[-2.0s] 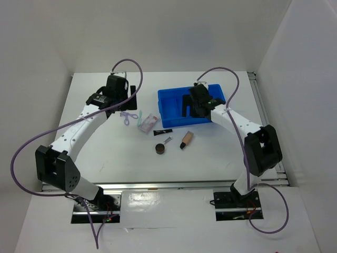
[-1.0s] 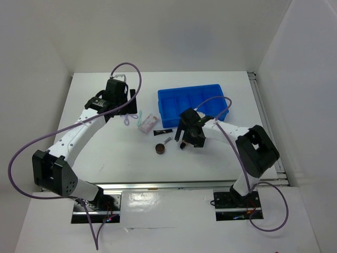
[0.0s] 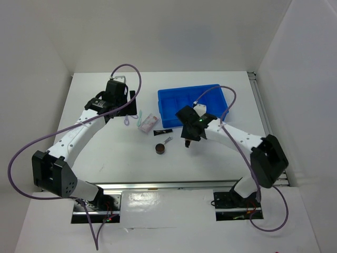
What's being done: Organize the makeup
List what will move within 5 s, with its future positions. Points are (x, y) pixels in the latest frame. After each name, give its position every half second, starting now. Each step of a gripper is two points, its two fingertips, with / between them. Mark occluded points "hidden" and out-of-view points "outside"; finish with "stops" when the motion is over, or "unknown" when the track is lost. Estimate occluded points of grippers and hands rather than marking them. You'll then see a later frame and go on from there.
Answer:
beige foundation tube with black cap: (190, 139) (214, 99) (218, 96) (212, 102) stops
small round dark jar: (160, 149) (160, 149) (160, 149) (160, 149) (160, 149) (160, 149) (160, 148) (164, 140) (209, 103) (215, 97) (217, 108)
robot's left gripper: (116, 111)/(134, 110) (118, 112)/(135, 111) (121, 116)/(138, 115) (121, 116)/(139, 116) (107, 119)/(124, 113) (103, 121)/(119, 114) (104, 122)/(120, 114) (104, 122)/(120, 114) (107, 122)/(123, 114) (109, 124)/(125, 118) (110, 124)/(126, 118)
robot's right gripper: (186, 136)/(192, 137) (212, 97)/(218, 99) (215, 89)/(223, 92) (206, 93)/(215, 96) (153, 138)/(170, 134) (153, 152)/(168, 147) (154, 150)/(163, 146) (156, 142)/(165, 139) (204, 100)/(213, 102) (210, 92)/(219, 96) (202, 94)/(208, 96)

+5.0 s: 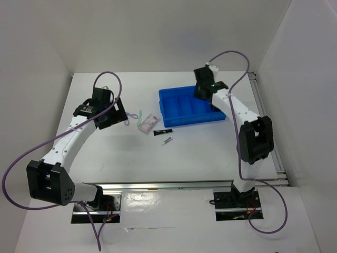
clear pink eyelash box: (148, 123) (148, 123) (148, 123) (148, 123) (145, 126) (146, 114) (164, 93) (173, 104) (172, 106) (171, 109) (171, 109)
robot's left gripper: (111, 124)/(126, 118) (131, 122)/(142, 121) (139, 121)/(154, 124) (142, 121)/(155, 125) (143, 121)/(153, 125) (141, 112)/(153, 115) (160, 88)/(171, 86) (167, 101)/(178, 98) (166, 101)/(178, 97) (167, 100)/(172, 99) (122, 105)/(133, 99)
robot's right gripper: (198, 95)/(204, 96) (172, 122)/(186, 122) (185, 111)/(201, 114) (185, 114)/(201, 117) (185, 114)/(201, 117) (184, 114)/(200, 117) (188, 112)/(205, 116) (196, 114)/(213, 118) (196, 114)/(213, 119) (195, 115)/(212, 119) (193, 116)/(209, 120)

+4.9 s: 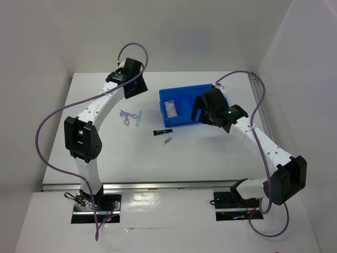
purple scissor-handled eyelash tool: (128, 116) (128, 116) (128, 116) (128, 116) (127, 115) (127, 114) (127, 114) (128, 115) (153, 98) (178, 99) (184, 105)
robot's left gripper: (132, 95)/(143, 91) (117, 116)/(128, 109) (122, 118)/(131, 110) (124, 115)/(132, 107) (121, 117)/(130, 112) (115, 116)/(127, 112) (121, 118)/(129, 116) (125, 118)/(127, 117) (144, 99)/(146, 99) (180, 100)/(182, 100) (184, 100)/(189, 101)
robot's right gripper: (193, 116)/(210, 120) (193, 118)/(210, 122) (192, 119)/(209, 123) (192, 119)/(209, 123) (192, 120)/(209, 123) (192, 121)/(208, 124) (192, 121)/(208, 124) (192, 121)/(208, 124) (193, 120)/(210, 123) (212, 113)/(228, 122) (214, 116)/(230, 125)

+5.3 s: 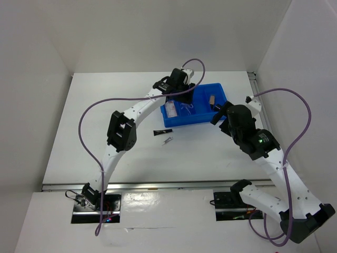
slim mint green makeup tool: hidden (139, 118) (139, 118) (139, 118) (139, 118) (139, 118) (139, 118) (138, 118) (141, 111) (148, 101) (180, 96)
robot's left gripper: (183, 99)/(192, 102) (171, 87)/(171, 87) (156, 95)/(156, 95) (141, 104)/(141, 104) (141, 104)/(141, 104) (141, 104)/(141, 104) (139, 108)/(144, 107) (135, 117)/(145, 116) (139, 116)/(139, 116) (148, 99)/(148, 99) (187, 94)/(187, 94)
robot's right gripper: (215, 116)/(231, 126) (211, 118)/(227, 127) (197, 113)/(197, 113) (188, 101)/(188, 101) (187, 103)/(187, 103) (188, 106)/(188, 106) (188, 98)/(193, 99) (197, 78)/(204, 80) (197, 87)/(205, 89) (200, 90)/(207, 92) (211, 96)/(219, 99)

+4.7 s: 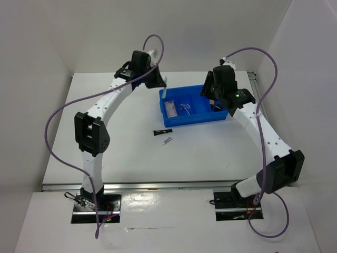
slim mint green makeup tool: (165, 88) (188, 99) (190, 109) hidden (190, 109) stops
small silver clip: (167, 141) (167, 141) (167, 141) (167, 141) (167, 141) (167, 141) (167, 141) hidden hidden hidden (201, 101)
robot's left gripper: (166, 86)/(166, 86) (189, 98)/(189, 98) (188, 96)/(195, 92) (185, 95)/(190, 94) (131, 99)/(139, 97) (124, 112)/(132, 110) (123, 112)/(131, 110) (123, 112)/(130, 110) (126, 110)/(134, 109) (129, 111)/(136, 109) (132, 114)/(141, 113)
robot's right gripper: (202, 90)/(209, 92) (214, 98)/(222, 101) (214, 104)/(222, 107) (209, 107)/(217, 109) (171, 140)/(182, 140) (160, 139)/(170, 141) (162, 142)/(167, 143) (170, 147)/(172, 147) (195, 120)/(197, 120) (203, 96)/(204, 96) (200, 97)/(205, 97)

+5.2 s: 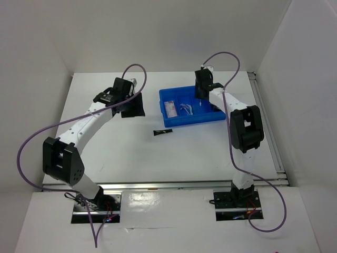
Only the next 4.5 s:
slim black tube: (163, 132) (163, 132) (164, 132) (168, 132) (167, 130) (167, 130) hidden (174, 146) (169, 149) (170, 148)
robot's left gripper: (134, 116)/(145, 114) (150, 124)/(157, 124) (157, 134)/(161, 134) (158, 147)/(165, 148) (155, 125)/(166, 129) (158, 128)/(167, 133) (165, 138)/(169, 140) (170, 143)/(170, 143) (175, 135)/(176, 136) (138, 116)/(139, 116)
robot's right gripper: (199, 95)/(205, 95) (206, 95)/(212, 97) (209, 105)/(215, 107) (209, 107)/(215, 109) (209, 107)/(216, 109) (210, 109)/(217, 111) (210, 110)/(217, 112) (210, 112)/(217, 113) (210, 113)/(218, 115) (178, 141)/(192, 138)

